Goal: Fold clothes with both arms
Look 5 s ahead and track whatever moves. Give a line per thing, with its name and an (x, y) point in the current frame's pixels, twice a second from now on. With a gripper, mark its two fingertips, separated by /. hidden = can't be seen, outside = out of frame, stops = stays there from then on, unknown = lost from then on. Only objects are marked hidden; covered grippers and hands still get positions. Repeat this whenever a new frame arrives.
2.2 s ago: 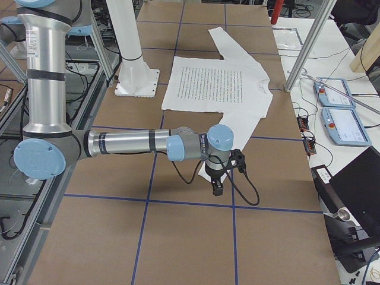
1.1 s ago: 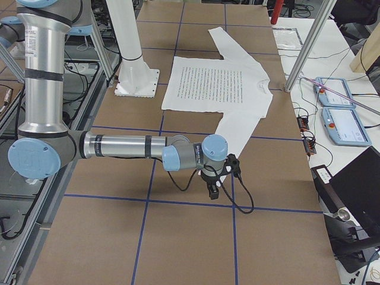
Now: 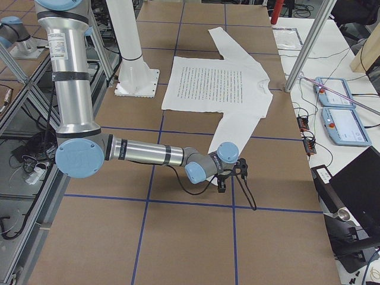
white long-sleeved printed shirt: (221, 91) (221, 91) (221, 91) (221, 91) (221, 89) (221, 88) (220, 86) (219, 84) stops
robot's right gripper: (218, 172)/(220, 189) (219, 173)/(220, 188) (217, 180)/(218, 185) (220, 174)/(220, 175) (226, 138)/(226, 138) (233, 92)/(233, 92) (237, 60)/(237, 60) (230, 53)/(230, 53) (228, 53)/(228, 53) (225, 52)/(225, 52) (227, 49)/(225, 54)

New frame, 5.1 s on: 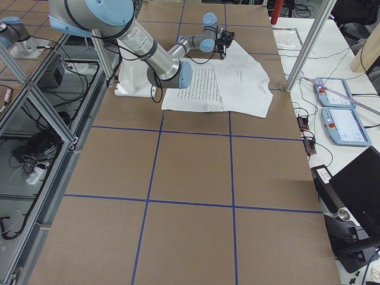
robot's left gripper: outside (216, 4)/(213, 8) (222, 15)/(220, 18) (219, 25)/(217, 28) (217, 27)/(216, 30) (217, 28)/(216, 30) (217, 29)/(216, 30) (217, 30)/(217, 30) (219, 29)/(219, 29) (224, 26)/(223, 29) (223, 26)/(222, 29)
robot's right gripper: (227, 49)/(225, 55) (231, 50)/(225, 61) (228, 58)/(222, 70) (228, 66)/(221, 78) stops

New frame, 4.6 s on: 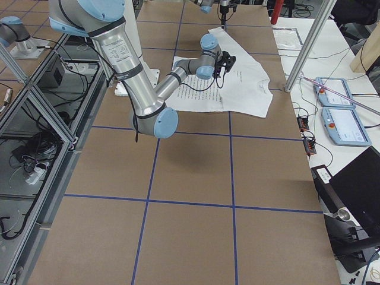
robot's left gripper: (224, 26)/(223, 29) (223, 26)/(222, 29) (222, 26)/(221, 29) (222, 26)/(221, 29) (220, 27)/(219, 30) (219, 27)/(218, 30) (219, 28)/(218, 30) (218, 29)/(218, 30) (220, 29)/(220, 30) (221, 40)/(222, 40) (222, 60)/(222, 60)
robot's right gripper: (227, 65)/(220, 77) (227, 65)/(220, 77) (227, 65)/(220, 78) (227, 65)/(219, 77) (227, 65)/(219, 78) (227, 64)/(219, 77) (226, 63)/(219, 75) (226, 64)/(218, 76) (226, 65)/(218, 78) (233, 77)/(225, 90) (236, 94)/(229, 109)

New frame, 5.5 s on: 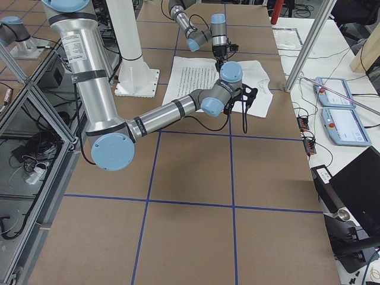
robot's left gripper: (221, 83)/(221, 83) (214, 96)/(214, 96) (214, 98)/(215, 98) (214, 88)/(216, 88) (218, 69)/(219, 70) (223, 57)/(224, 58) (223, 56)/(224, 57) (223, 57)/(224, 57) (223, 57)/(224, 58) (223, 57)/(224, 58) (218, 54)/(219, 55)
robot's right gripper: (237, 97)/(230, 112) (238, 99)/(230, 114) (238, 101)/(230, 116) (229, 91)/(221, 105) (200, 87)/(191, 98) (178, 92)/(168, 102) (172, 99)/(163, 107) (169, 101)/(160, 109) (167, 103)/(160, 109) (165, 107)/(163, 108) (164, 105)/(164, 105)

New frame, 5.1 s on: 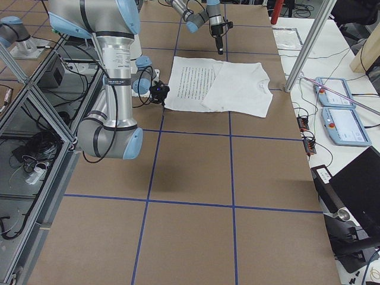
white long-sleeved printed shirt: (217, 87) (218, 87) (218, 87) (218, 87) (218, 87) (218, 86) (218, 86) (214, 85) (210, 83) (213, 83) (221, 84)
robot's left gripper: (216, 54)/(218, 54) (193, 56)/(195, 58) (184, 55)/(186, 59) (179, 54)/(181, 58) (175, 56)/(177, 60) (176, 57)/(176, 60) (175, 58)/(175, 58) (169, 54)/(169, 54) (163, 49)/(163, 49) (170, 45)/(170, 45) (204, 48)/(204, 48)
robot's right gripper: (164, 104)/(164, 104) (165, 102)/(165, 103) (166, 102)/(165, 102) (166, 102)/(166, 102) (166, 102)/(166, 102) (166, 101)/(166, 102) (166, 101)/(166, 101) (162, 99)/(162, 99) (157, 97)/(157, 97) (166, 94)/(166, 94) (195, 89)/(194, 89)

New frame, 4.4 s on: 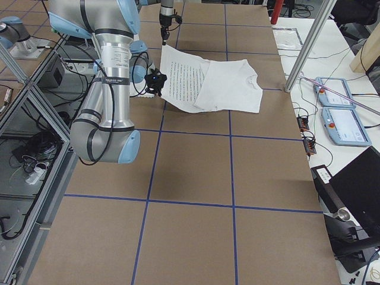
white long-sleeved printed shirt: (210, 83) (219, 84) (226, 85) (230, 85) (233, 85) stops
robot's left gripper: (166, 46)/(166, 46) (194, 47)/(194, 47) (221, 47)/(221, 47) (236, 45)/(236, 45) (245, 52)/(245, 52) (247, 56)/(247, 56) (248, 57)/(248, 57) (247, 56)/(248, 57) (249, 52)/(250, 54) stops
robot's right gripper: (162, 95)/(162, 96) (185, 90)/(185, 90) (216, 90)/(215, 90) (236, 92)/(236, 92) (248, 103)/(247, 104) (251, 109)/(251, 110) (252, 111)/(252, 111) (253, 109)/(253, 109) (256, 101)/(251, 107) (232, 103)/(225, 110) (216, 102)/(208, 109)

